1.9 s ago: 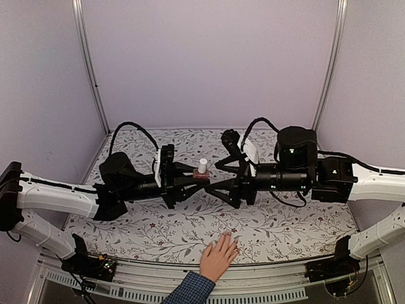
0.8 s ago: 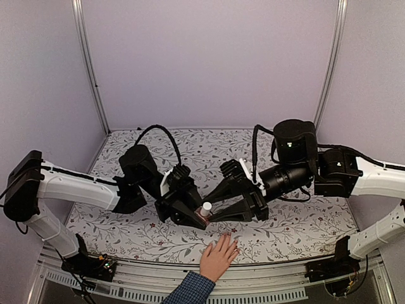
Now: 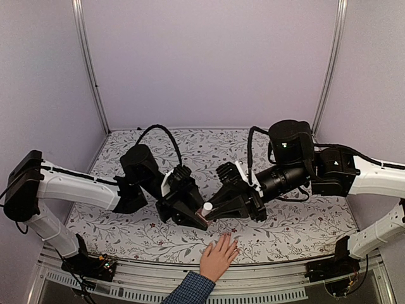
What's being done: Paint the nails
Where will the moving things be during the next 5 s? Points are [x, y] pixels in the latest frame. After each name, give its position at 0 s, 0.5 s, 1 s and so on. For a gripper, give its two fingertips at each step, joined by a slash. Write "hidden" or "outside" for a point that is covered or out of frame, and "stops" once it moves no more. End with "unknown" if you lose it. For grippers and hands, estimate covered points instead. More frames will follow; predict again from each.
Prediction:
pink nail polish bottle with white cap: [205, 212] [202, 201] [206, 196] [208, 206] [208, 206] [208, 208] [207, 204] [205, 193] [204, 176] [200, 164] [199, 162]
robot's left gripper: [214, 220]/[207, 227] [212, 207]/[207, 215] [214, 202]/[210, 210] [215, 212]/[210, 219] [216, 213]/[210, 220] [217, 216]/[211, 223] [216, 213]/[211, 220] [213, 197]/[211, 204] [210, 178]/[211, 185] [203, 163]/[206, 168] [201, 163]/[206, 167]
robot's right gripper: [206, 217]/[204, 210] [203, 205]/[201, 199] [203, 213]/[199, 189] [209, 218]/[203, 195] [208, 214]/[204, 198] [207, 209]/[205, 203] [206, 208]/[204, 201] [203, 192]/[202, 186] [201, 173]/[202, 168] [196, 157]/[198, 153] [197, 157]/[201, 155]

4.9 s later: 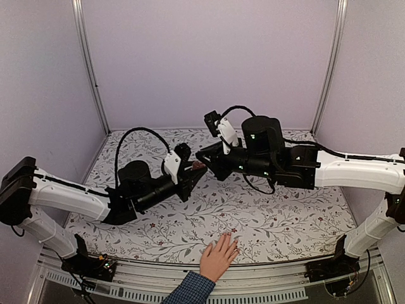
pink nail polish bottle with white cap: [199, 162] [200, 162] [200, 158] [203, 200] [205, 212] [205, 214] [203, 211] [201, 199] [200, 179] [199, 164] [198, 160]
robot's left gripper: [201, 163]/[206, 167] [202, 160]/[206, 165] [205, 161]/[208, 167] [211, 207]/[207, 215] [212, 220]/[206, 226] [213, 223]/[206, 229] [212, 218]/[205, 224] [211, 204]/[206, 212] [208, 181]/[208, 189] [204, 165]/[207, 171] [203, 162]/[207, 167]
robot's right gripper: [197, 157]/[201, 154] [200, 163]/[206, 159] [206, 181]/[220, 162] [222, 209]/[217, 175] [207, 223]/[200, 200] [203, 215]/[201, 208] [200, 211]/[198, 204] [197, 198]/[196, 192] [195, 174]/[196, 169] [195, 157]/[198, 153] [197, 154]/[200, 151]

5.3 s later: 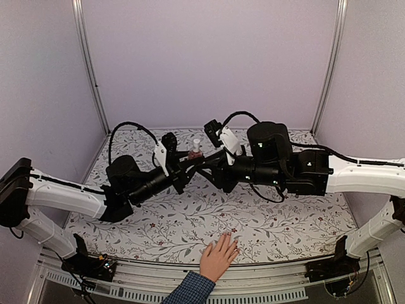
pink nail polish bottle with white cap: [196, 151] [202, 164] [204, 186] [205, 208] [205, 210] [201, 198] [201, 178] [202, 161] [206, 160] [205, 167] [204, 175]
robot's left gripper: [199, 153]/[204, 158] [208, 167]/[209, 174] [214, 207]/[209, 215] [215, 218]/[208, 225] [215, 217]/[209, 224] [211, 205]/[206, 213] [210, 183]/[208, 191] [207, 162]/[210, 168] [208, 159]/[213, 163] [206, 155]/[211, 159] [208, 152]/[211, 158]
robot's right gripper: [197, 168]/[205, 160] [208, 183]/[219, 160] [214, 208]/[208, 178] [205, 217]/[200, 201] [203, 212]/[201, 205] [198, 201]/[196, 194] [195, 178]/[196, 172] [196, 155]/[199, 151] [202, 152]/[205, 149] [200, 160]/[210, 153] [209, 178]/[222, 158]

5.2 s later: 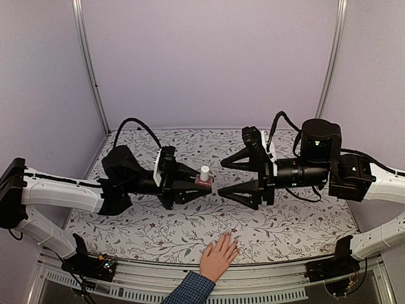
pink nail polish bottle with white cap: [204, 178] [204, 199] [204, 207] [204, 208] [201, 202] [199, 184] [200, 161] [202, 151] [203, 152] [204, 184] [205, 200]
robot's left gripper: [212, 181]/[211, 189] [213, 211]/[207, 218] [214, 217]/[206, 223] [214, 218]/[206, 225] [209, 210]/[203, 217] [209, 193]/[205, 201] [207, 163]/[208, 170] [207, 153]/[211, 157] [207, 152]/[210, 157] [213, 191]/[210, 198] [216, 210]/[211, 218]
robot's right gripper: [219, 192]/[222, 164] [219, 210]/[213, 186] [211, 217]/[205, 199] [207, 211]/[205, 205] [201, 204]/[200, 198] [198, 189]/[198, 184] [197, 161]/[199, 156] [201, 149]/[204, 147] [202, 173]/[214, 158] [214, 191]/[215, 169] [212, 214]/[205, 194]

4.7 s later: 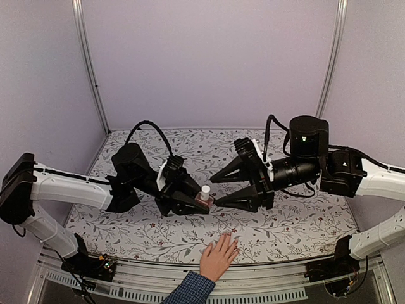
pink nail polish bottle with white cap: [204, 197] [206, 203] [205, 198] [203, 176] [206, 160] [210, 165] [211, 189] [214, 201] [215, 200] [213, 185] [210, 166]
robot's left gripper: [214, 203]/[209, 211] [217, 211]/[212, 219] [215, 206]/[210, 214] [212, 182]/[211, 189] [211, 160]/[215, 165] [215, 163]/[218, 168] [220, 193]/[217, 201] [223, 210]/[218, 217] [223, 208]/[218, 215] [221, 191]/[219, 199] [216, 167]/[218, 173]
robot's right gripper: [216, 203]/[212, 181] [210, 214]/[204, 199] [206, 204]/[204, 199] [201, 182]/[201, 178] [203, 158]/[205, 156] [203, 169]/[213, 157] [215, 197]/[214, 174] [211, 206]/[206, 190] [209, 203]/[207, 199] [205, 188]/[204, 183] [202, 163]/[203, 159]

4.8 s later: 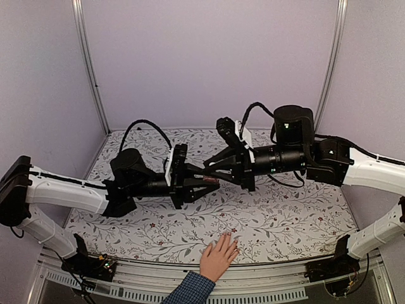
pink nail polish bottle with white cap: [211, 175] [211, 172] [214, 186] [215, 199] [213, 201] [209, 192] [205, 171] [208, 157] [205, 164] [207, 179] [208, 183]
robot's left gripper: [218, 177]/[219, 184] [215, 166]/[218, 172] [223, 184]/[221, 191] [224, 211]/[218, 217] [222, 214]/[215, 220] [218, 198]/[213, 205] [212, 172]/[212, 179] [212, 160]/[214, 165] [213, 170]/[212, 176] [217, 190]/[213, 196] [218, 192]/[213, 199]
robot's right gripper: [203, 173]/[204, 169] [199, 175]/[206, 157] [218, 190]/[217, 163] [211, 204]/[204, 185] [206, 205]/[204, 200] [200, 193]/[199, 188] [195, 167]/[196, 163] [197, 155]/[202, 149] [206, 175]/[212, 150] [208, 190]/[206, 169] [206, 184]/[205, 179]

